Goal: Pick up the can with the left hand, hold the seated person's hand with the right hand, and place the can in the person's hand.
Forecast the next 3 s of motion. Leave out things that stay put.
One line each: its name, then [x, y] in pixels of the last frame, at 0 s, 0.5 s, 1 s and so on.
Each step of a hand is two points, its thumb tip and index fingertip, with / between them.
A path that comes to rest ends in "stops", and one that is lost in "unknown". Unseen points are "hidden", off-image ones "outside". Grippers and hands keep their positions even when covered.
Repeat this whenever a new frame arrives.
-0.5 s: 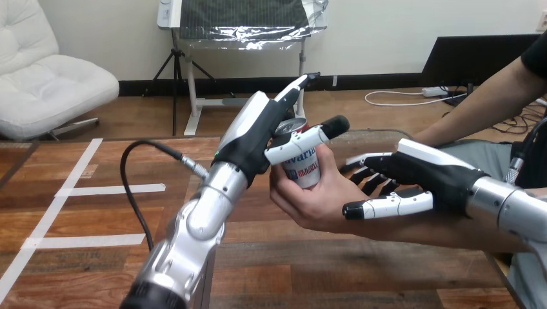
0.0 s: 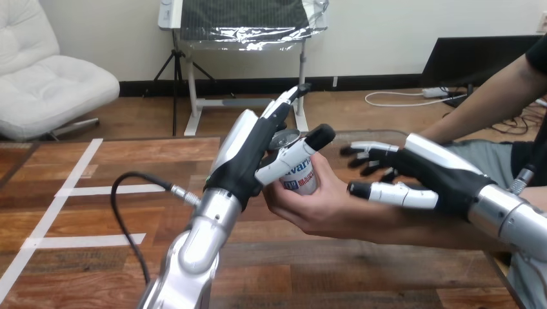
red and white drink can: [295, 163] [310, 149] [324, 136] [339, 122] [358, 104] [377, 87] [392, 73]
left robot hand: [329, 131]/[309, 86] [282, 149]/[276, 98] [234, 167]/[243, 109] [187, 185]/[210, 120] [155, 184]/[201, 113] [122, 182]/[191, 106] [97, 181]/[184, 100]
right robot hand: [350, 188]/[341, 151] [369, 183]/[345, 132] [388, 178]/[348, 113] [407, 173]/[352, 94] [439, 194]/[357, 94] [472, 214]/[362, 94] [497, 230]/[366, 94]
human hand on the left: [315, 155]/[269, 174] [330, 145]/[286, 159] [346, 135]/[303, 144] [361, 125]/[320, 129] [373, 105]/[336, 107] [385, 84]/[353, 86] [395, 67]/[367, 68]
human hand on the right: outside outside outside [390, 109]/[379, 88] [393, 93]/[377, 76] [396, 78]/[375, 65] [399, 65]/[373, 55]

